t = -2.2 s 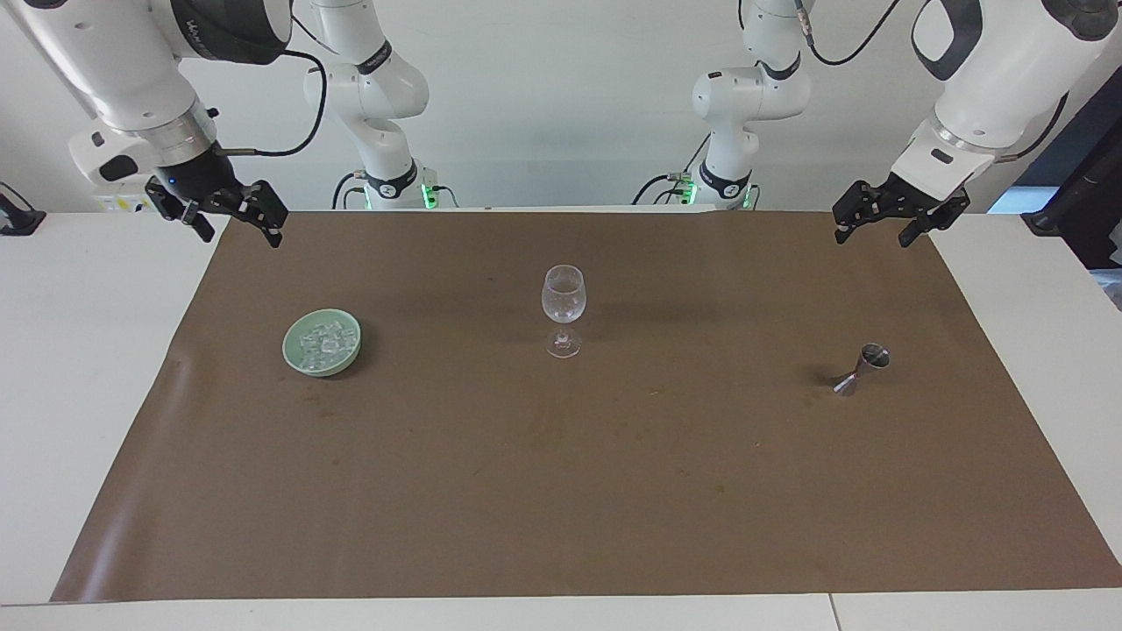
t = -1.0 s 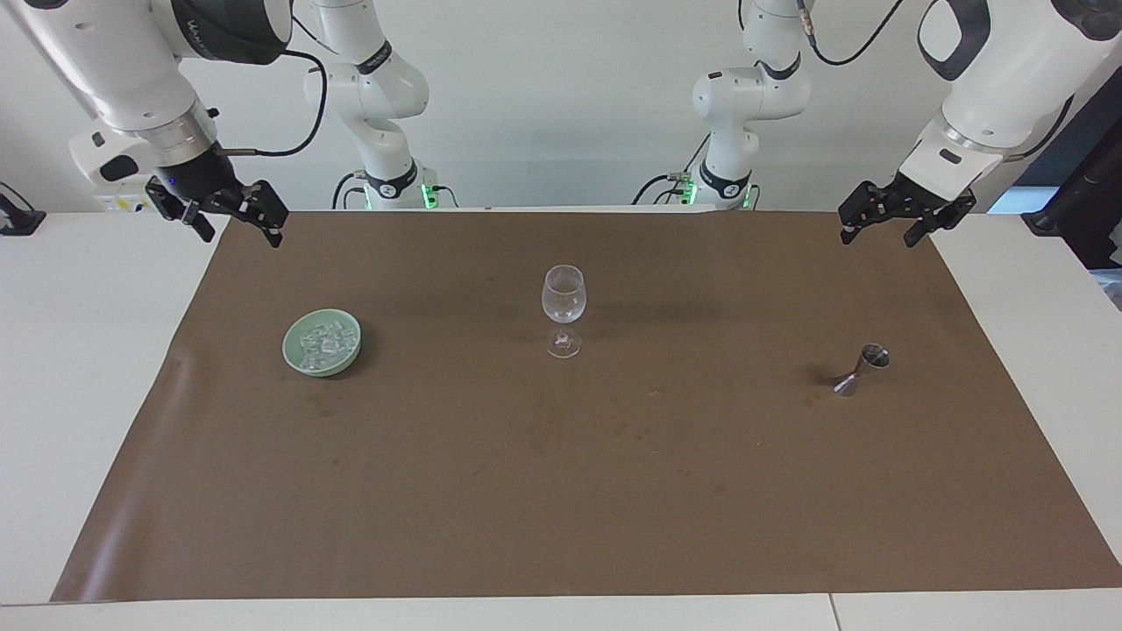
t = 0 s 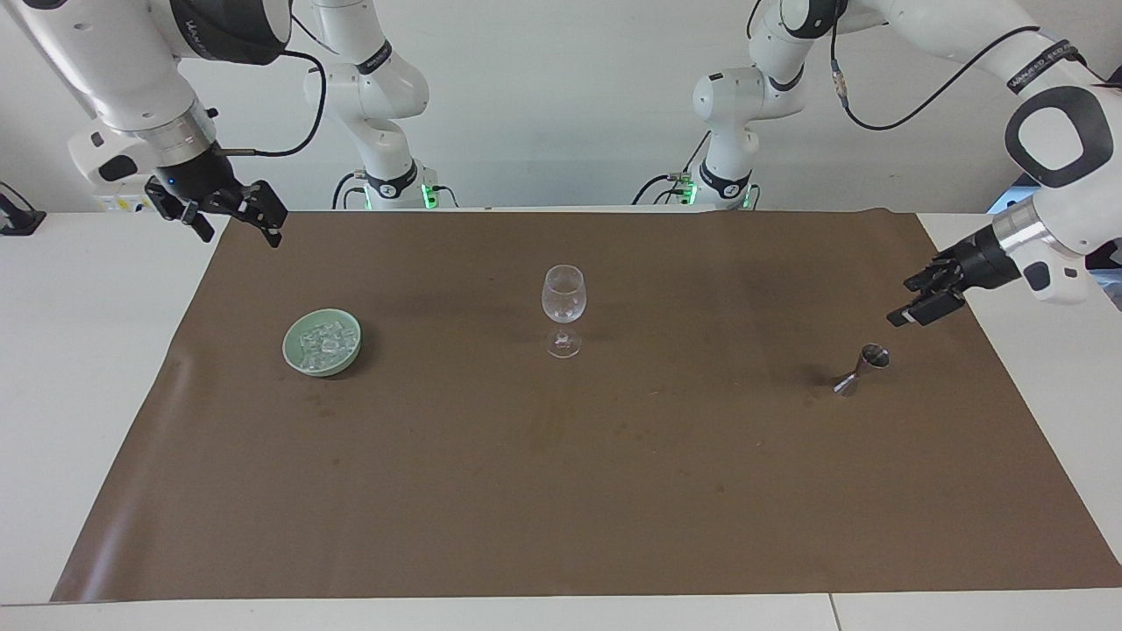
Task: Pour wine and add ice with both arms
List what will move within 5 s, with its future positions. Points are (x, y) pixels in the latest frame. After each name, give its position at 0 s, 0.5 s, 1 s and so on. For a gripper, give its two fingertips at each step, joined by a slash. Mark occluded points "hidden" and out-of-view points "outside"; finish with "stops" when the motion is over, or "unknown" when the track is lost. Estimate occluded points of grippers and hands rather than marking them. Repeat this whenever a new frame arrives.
metal jigger: (861, 370) (861, 370) (861, 370) (861, 370) (861, 370) (861, 370) (861, 370) (861, 370) (857, 359) (824, 326) (741, 298)
robot's left gripper: (895, 320)/(910, 288) (932, 383)/(914, 337) (924, 398)/(902, 355) (902, 392)/(878, 349) (874, 390)/(848, 349) (870, 400)/(841, 360) (872, 398)/(842, 358) (860, 393)/(843, 370) (852, 376)/(844, 367) (824, 341)/(818, 331) (739, 309)/(736, 298)

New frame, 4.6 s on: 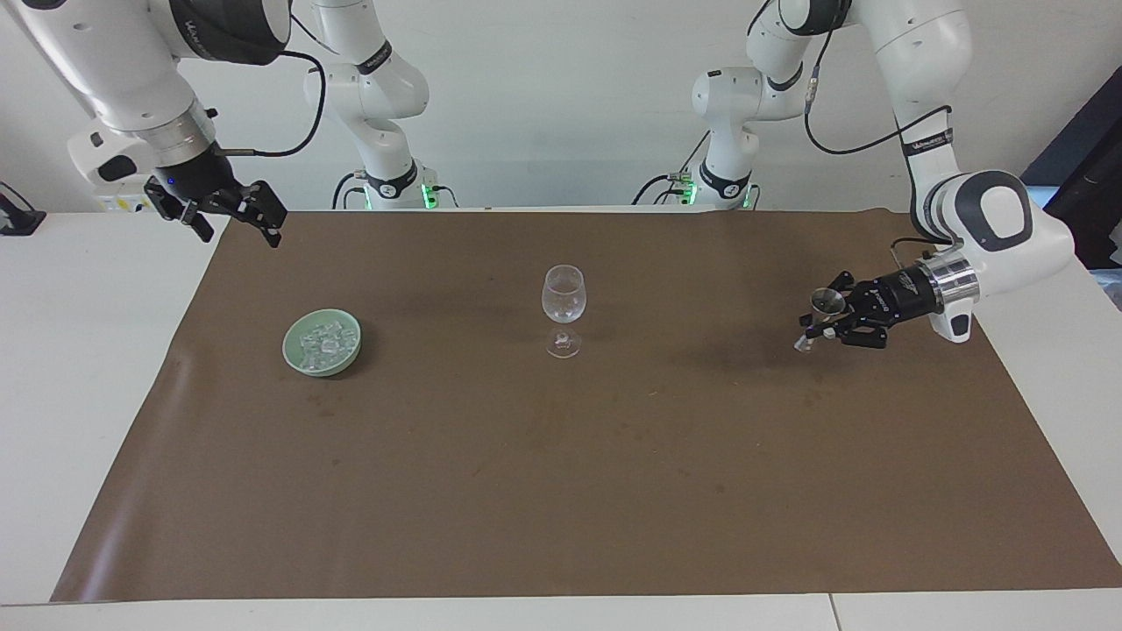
metal jigger: (817, 319) (725, 293) (652, 277) (616, 276) (612, 280) (606, 279) (604, 278) (600, 276) (597, 274) (602, 276) (635, 285)
robot's left gripper: (810, 335)/(804, 325) (722, 305)/(720, 294) (637, 289)/(636, 278) (612, 289)/(611, 279) (605, 292)/(606, 283) (603, 293)/(604, 284) (605, 293)/(607, 285) (602, 291)/(606, 284) (601, 288)/(606, 281) (605, 288)/(607, 281) (630, 300)/(631, 291)
robot's right gripper: (211, 237)/(274, 242) (200, 236)/(262, 242) (216, 258)/(276, 262) (260, 296)/(315, 298) (283, 332)/(335, 329) (298, 343)/(342, 338) (307, 342)/(343, 338) (311, 346)/(344, 342) stops

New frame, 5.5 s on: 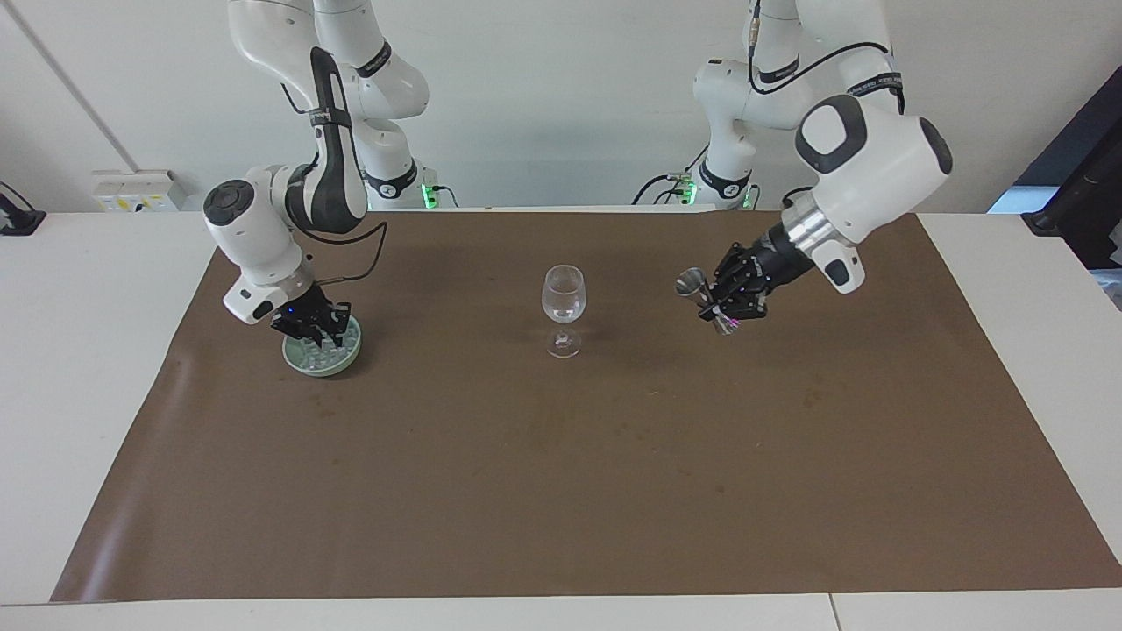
metal jigger: (708, 301) (782, 320) (835, 343) (855, 356) (861, 365) stops
clear ice cube: (330, 344) (326, 339) (364, 305) (457, 278) (561, 263) (568, 275) (565, 297) (564, 310) stops
robot's left gripper: (703, 317)/(701, 307) (786, 335)/(780, 326) (833, 363)/(827, 353) (853, 370)/(845, 361) (856, 377)/(848, 368) (853, 382)/(845, 373) (872, 389)/(842, 355) (901, 379)/(878, 340) (892, 354)/(901, 324) (888, 316)/(916, 296) (871, 299)/(917, 287)
robot's right gripper: (324, 346)/(338, 344) (323, 345)/(337, 343) (336, 309)/(352, 306) (471, 260)/(488, 258) (553, 264)/(569, 263) (560, 275)/(576, 274) (553, 269)/(579, 268) (494, 279)/(537, 280) (363, 278)/(420, 283) (252, 263)/(312, 267) (215, 227)/(277, 229)

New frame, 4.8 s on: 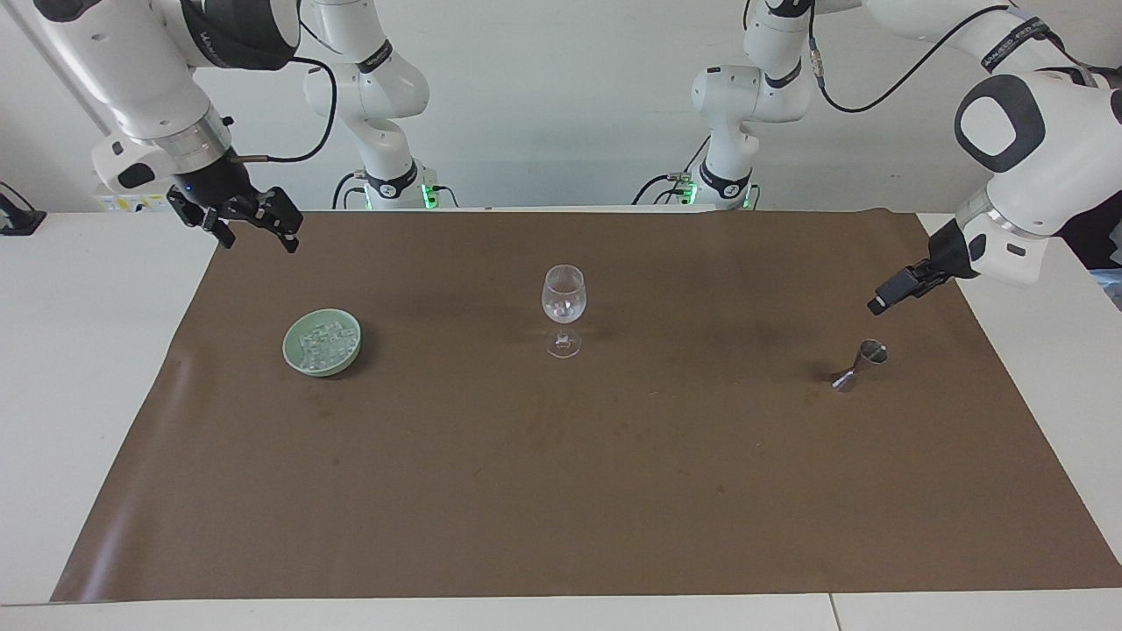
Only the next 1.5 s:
robot's left gripper: (876, 308)/(915, 293) (849, 277)/(902, 270) (850, 244)/(906, 242) (847, 233)/(904, 233)
robot's right gripper: (231, 242)/(291, 247) (187, 218)/(250, 220) (192, 214)/(254, 218) (209, 216)/(272, 219)

